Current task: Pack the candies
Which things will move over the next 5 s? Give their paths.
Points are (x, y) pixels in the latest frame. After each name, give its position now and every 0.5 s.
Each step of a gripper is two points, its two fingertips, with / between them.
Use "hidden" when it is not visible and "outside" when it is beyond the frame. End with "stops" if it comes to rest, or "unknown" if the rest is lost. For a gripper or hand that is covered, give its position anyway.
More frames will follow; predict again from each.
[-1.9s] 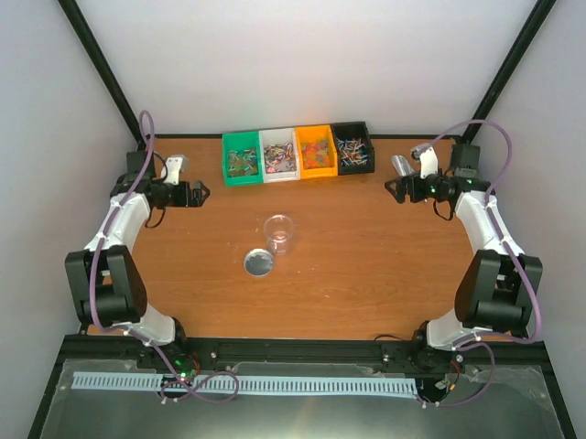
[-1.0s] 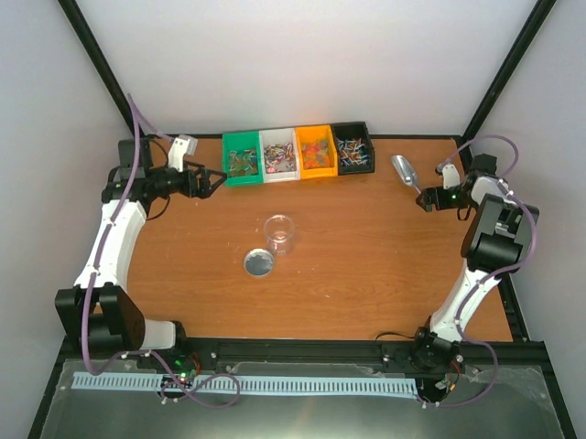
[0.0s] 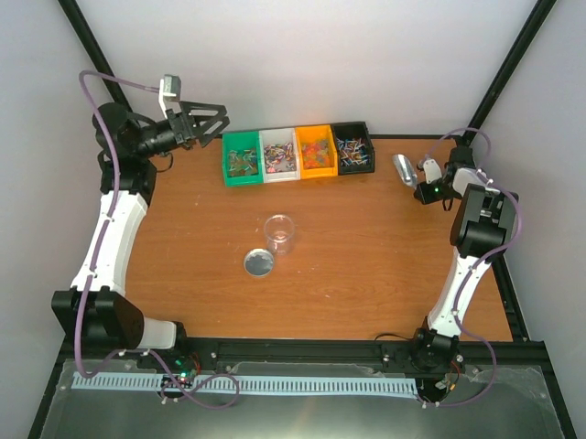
metal scoop: (408, 175) (411, 174) (412, 171) (375, 164) (314, 208) (281, 241) (277, 248) (276, 237) (277, 224) stops
robot's left gripper: (229, 119)/(226, 109) (232, 123)/(226, 106) (222, 147)/(236, 139) (213, 165)/(236, 168) (226, 175)/(241, 196) (260, 211)/(265, 230) (269, 229)/(270, 241) (270, 232)/(270, 232) (273, 214)/(273, 215) stops
robot's right gripper: (414, 197)/(418, 196) (415, 197)/(417, 196) (415, 196)/(417, 195) (399, 180)/(401, 179) (328, 229)/(328, 226) (307, 253)/(307, 250) (305, 256)/(305, 253) (304, 257)/(305, 232) (302, 231)/(302, 216) (301, 225)/(301, 216) (303, 224)/(303, 221)

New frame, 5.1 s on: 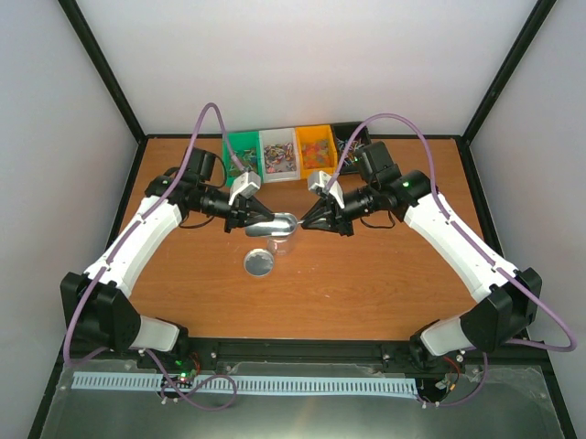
metal scoop: (278, 224) (283, 220) (296, 210) (299, 207) (300, 206) (302, 204) (316, 192) (356, 169) (364, 163) stops
row of four coloured candy bins: (299, 154) (299, 154) (299, 154) (299, 154) (297, 155) (294, 161) (293, 178) (294, 183) stops
robot's left gripper: (273, 217)/(273, 217) (271, 203)/(273, 219) (242, 164)/(260, 178) (211, 136)/(236, 148) (205, 154)/(230, 168) (205, 171)/(228, 187) (217, 207)/(241, 223) (210, 205)/(235, 220) (213, 175)/(236, 190) (223, 167)/(244, 179) (243, 161)/(259, 172)
robot's right gripper: (303, 225)/(303, 222) (306, 219)/(307, 217) (317, 210)/(317, 208) (319, 209)/(320, 208) (320, 209)/(320, 207) (320, 208)/(321, 207) (330, 198)/(332, 197) (367, 171)/(369, 170) (375, 167)/(376, 166) (375, 160)/(376, 159) (372, 162)/(373, 161)

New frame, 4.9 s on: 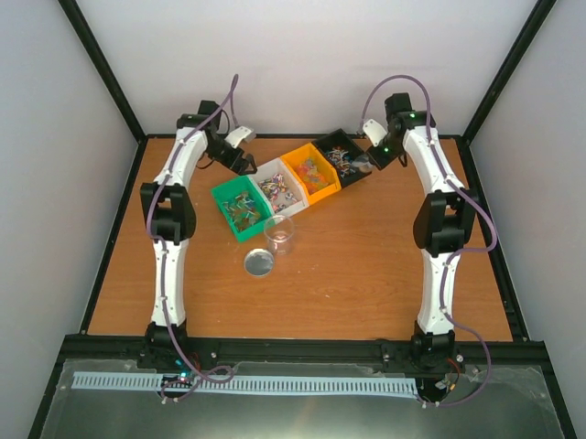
metal scoop: (365, 162) (364, 161) (358, 168) (351, 175) (348, 179) (342, 177) (331, 172) (331, 177) (333, 179) (336, 177) (338, 178)
row of four coloured candy bins: (294, 183) (294, 183) (288, 190) (282, 199) (279, 200) stops
robot's left gripper: (240, 162)/(257, 172) (260, 172)/(266, 177) (256, 182)/(257, 183) (250, 189)/(251, 191) (249, 189)/(251, 191) (248, 189)/(249, 191) (247, 189)/(248, 191) (246, 190)/(247, 192) (244, 190)/(245, 193) (239, 187)/(244, 196) (232, 177)/(246, 196)
robot's right gripper: (371, 163)/(373, 162) (373, 161)/(374, 160) (365, 167)/(366, 165) (353, 174)/(354, 172) (350, 180)/(351, 179) (345, 179)/(346, 178) (333, 179)/(334, 178) (334, 183)/(335, 182) (338, 184)/(339, 183) (346, 183)/(347, 182) (350, 187)/(351, 186)

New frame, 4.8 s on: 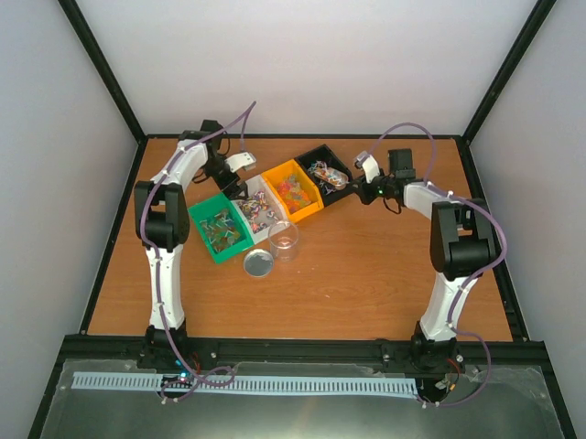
metal scoop: (337, 177) (340, 179) (339, 174) (330, 193) (317, 216) (311, 225) (312, 226) (312, 227) (311, 214) (311, 182) (316, 186)
robot's left gripper: (233, 180)/(246, 198) (227, 172)/(244, 189) (207, 141)/(233, 155) (210, 141)/(236, 152) (213, 154)/(238, 164) (213, 155)/(238, 166) (213, 158)/(238, 168) (213, 158)/(239, 169) (214, 159)/(239, 169) (211, 162)/(237, 172) (209, 171)/(235, 181)
robot's right gripper: (348, 186)/(350, 185) (353, 189)/(354, 188) (357, 179)/(358, 178) (353, 195)/(354, 194) (338, 222)/(339, 220) (334, 224)/(334, 222) (331, 224)/(331, 222) (332, 225)/(332, 223) (332, 222)/(332, 220) (324, 178)/(325, 177) (323, 191)/(324, 190)

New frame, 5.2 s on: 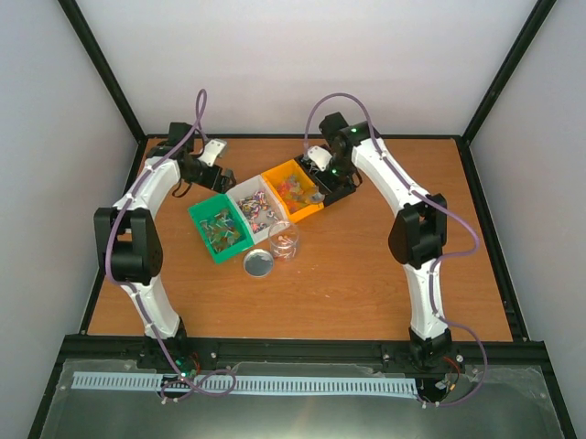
metal scoop: (317, 194) (310, 195) (307, 193) (298, 187) (293, 184) (292, 188) (294, 192) (297, 193) (303, 196) (306, 189) (308, 176)
robot's left gripper: (211, 175)/(235, 184) (211, 178)/(234, 187) (213, 179)/(235, 189) (221, 185)/(238, 194) (238, 192)/(244, 198) (239, 193)/(243, 198) (241, 197)/(244, 201) (242, 197)/(244, 201) (243, 197)/(246, 203) (239, 187)/(250, 201) (235, 182)/(249, 194)
robot's right gripper: (322, 192)/(324, 191) (315, 193)/(316, 192) (312, 194)/(313, 193) (308, 191)/(309, 190) (303, 190)/(304, 189) (301, 197)/(302, 196) (301, 199)/(302, 198) (306, 200)/(308, 199) (315, 204)/(316, 203) (319, 197)/(320, 196) (324, 185)/(325, 184)

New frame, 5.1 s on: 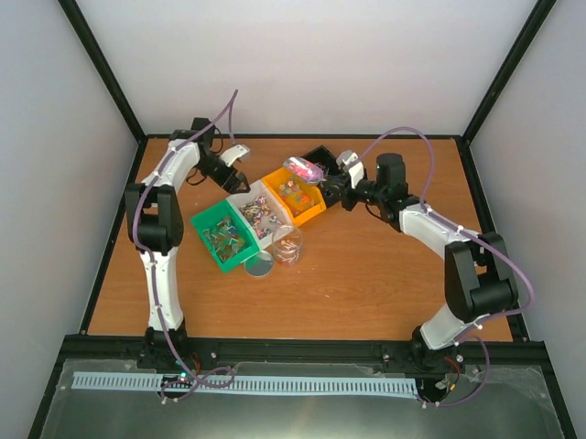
metal scoop: (309, 173) (305, 204) (308, 221) (311, 230) (312, 229) (312, 227) (311, 221) (301, 201) (289, 200) (283, 200) (280, 200)
row of four coloured candy bins: (277, 204) (277, 204) (277, 204) (277, 204) (277, 204) (277, 204) (277, 204) (275, 200) (270, 188) stops
robot's right gripper: (325, 183)/(326, 181) (326, 209)/(327, 207) (332, 222)/(332, 220) (330, 229)/(330, 227) (331, 227)/(331, 225) (330, 223)/(330, 221) (329, 217)/(329, 215) (316, 197)/(316, 196) (304, 200)/(305, 198) (295, 193)/(296, 191) (290, 199)/(291, 197)

